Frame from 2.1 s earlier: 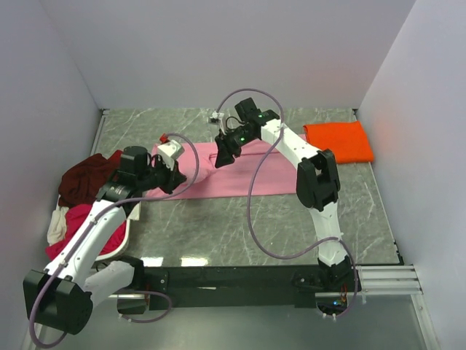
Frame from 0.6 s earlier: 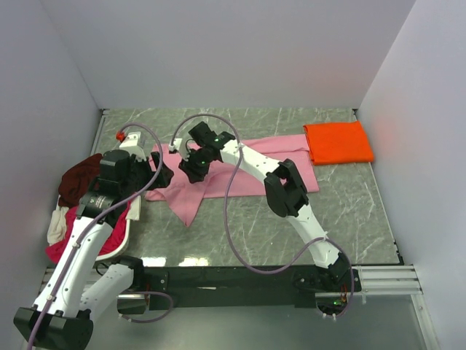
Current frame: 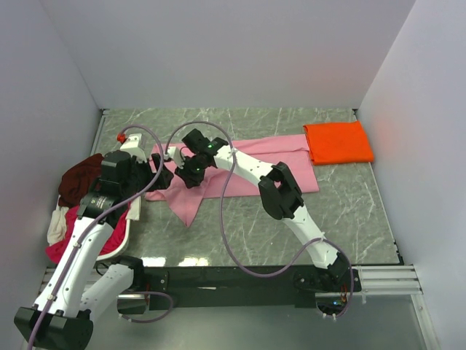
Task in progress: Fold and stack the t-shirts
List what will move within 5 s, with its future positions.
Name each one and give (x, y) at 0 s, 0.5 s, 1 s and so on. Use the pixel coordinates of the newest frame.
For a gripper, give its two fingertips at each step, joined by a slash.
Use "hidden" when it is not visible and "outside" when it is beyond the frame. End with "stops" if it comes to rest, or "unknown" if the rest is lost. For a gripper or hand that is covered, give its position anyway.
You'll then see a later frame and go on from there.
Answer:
robot's left gripper: (152, 175)/(171, 174) (152, 175)/(171, 174) (152, 175)/(171, 174) (152, 175)/(171, 173) (153, 174)/(169, 166) (170, 173)/(176, 161) (172, 175)/(178, 163) (175, 180)/(181, 168) (179, 178)/(184, 167) (183, 170)/(185, 167) (185, 152)/(185, 152)
robot's right gripper: (187, 188)/(188, 183) (187, 184)/(187, 184) (190, 160)/(190, 160) (204, 148)/(204, 148) (208, 143)/(208, 143) (208, 146)/(208, 146) (208, 146)/(208, 146) (208, 146)/(208, 146) (207, 146)/(207, 146) (208, 148)/(208, 148) (213, 149)/(213, 149)

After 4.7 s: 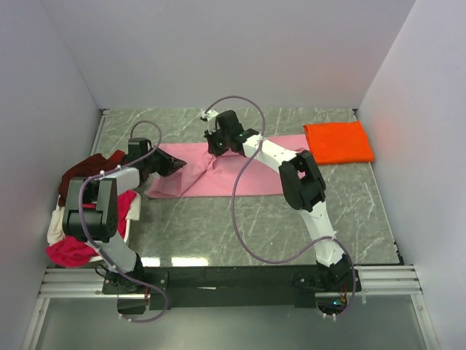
robot's left gripper: (185, 163)/(185, 163) (184, 151)/(184, 151) (178, 141)/(178, 141) (176, 143)/(176, 143) (176, 139)/(176, 139) (171, 143)/(176, 143) (146, 123)/(163, 120) (160, 164)/(170, 161) (155, 180)/(167, 176) (153, 194)/(160, 186) (157, 186)/(158, 185)
robot's right gripper: (209, 151)/(209, 151) (215, 148)/(215, 148) (214, 142)/(214, 142) (213, 139)/(213, 139) (214, 139)/(214, 139) (213, 139)/(216, 138) (218, 140)/(226, 137) (230, 162)/(234, 154) (283, 189)/(288, 182) (284, 190)/(289, 183) (288, 193)/(292, 185)

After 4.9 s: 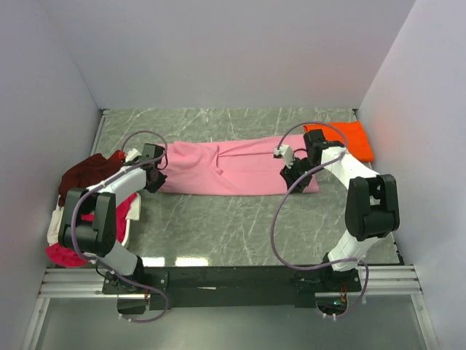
pink t-shirt: (232, 167) (233, 168) (233, 172) (233, 175) (237, 182) (239, 189) (242, 195) stops
robot's left gripper: (157, 186)/(158, 185) (158, 190)/(158, 190) (159, 205)/(159, 205) (160, 208)/(160, 208) (167, 209)/(175, 201) (170, 168)/(180, 161) (182, 166)/(189, 161) (189, 164)/(193, 161) (191, 162)/(192, 161) (188, 156)/(190, 156) (183, 158)/(187, 157)
robot's right gripper: (288, 193)/(292, 184) (294, 203)/(296, 193) (295, 193)/(296, 183) (296, 191)/(296, 191) (303, 231)/(301, 223) (245, 171)/(246, 165) (240, 171)/(243, 167) (242, 171)/(244, 167) (243, 171)/(245, 166) (239, 169)/(243, 165) (222, 165)/(230, 163)

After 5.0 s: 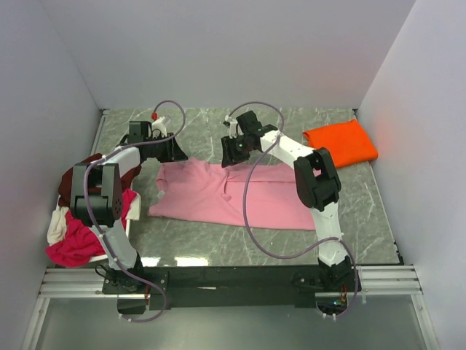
pink t-shirt: (242, 195) (242, 195) (242, 195) (242, 195) (242, 195) (245, 188) (256, 161) (254, 157) stops
robot's left gripper: (183, 158)/(187, 158) (174, 149)/(180, 148) (164, 141)/(171, 141) (162, 148)/(169, 147) (158, 161)/(166, 159) (160, 166)/(167, 164) (166, 166)/(172, 162) (186, 146)/(193, 139) (187, 149)/(194, 142) (193, 138)/(194, 137) (180, 143)/(183, 141)
robot's right gripper: (222, 166)/(230, 164) (221, 168)/(228, 166) (226, 170)/(226, 170) (231, 161)/(238, 158) (227, 168)/(232, 163) (224, 168)/(224, 168) (259, 126)/(271, 125) (253, 187)/(259, 170) (265, 202)/(270, 190) (254, 204)/(254, 204) (221, 218)/(222, 209)

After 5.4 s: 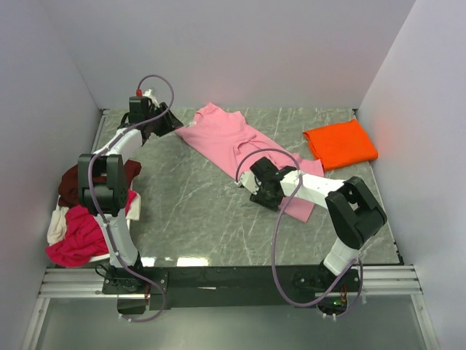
pink t-shirt: (252, 158) (250, 159) (238, 185) (238, 185) (238, 185) (238, 185) (239, 190) (242, 199) stops
robot's left gripper: (175, 128)/(182, 124) (176, 135)/(183, 131) (176, 137)/(183, 133) (192, 140)/(197, 137) (195, 146)/(200, 144) (198, 181)/(204, 178) (200, 188)/(207, 185) (200, 185)/(207, 183) (186, 165)/(195, 164) (177, 163)/(187, 162) (176, 163)/(186, 162)
robot's right gripper: (271, 209)/(275, 199) (266, 206)/(266, 206) (217, 231)/(219, 214) (268, 167)/(281, 156) (262, 159)/(273, 157) (262, 171)/(268, 171) (263, 178)/(263, 178) (270, 188)/(282, 188) (265, 148)/(276, 155) (265, 140)/(270, 143) (266, 143)/(266, 143)

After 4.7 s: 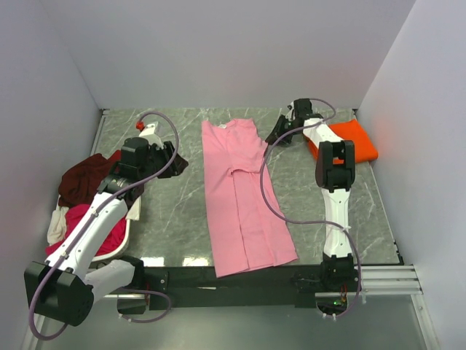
robot's left gripper: (176, 163)/(186, 162) (175, 163)/(185, 161) (176, 163)/(185, 161) (175, 163)/(185, 162) (174, 163)/(184, 162) (177, 165)/(187, 164) (178, 168)/(187, 167) (178, 168)/(187, 167) (171, 165)/(191, 163) (192, 160)/(201, 158) (199, 142)/(207, 139)
robot's right gripper: (265, 141)/(268, 143) (268, 141)/(268, 141) (262, 132)/(262, 132) (228, 148)/(233, 147) (239, 141)/(254, 132) (250, 156)/(255, 153) (253, 158)/(253, 158) (250, 161)/(252, 159) (254, 150)/(267, 134) (270, 207)/(270, 188) (272, 193)/(275, 177)

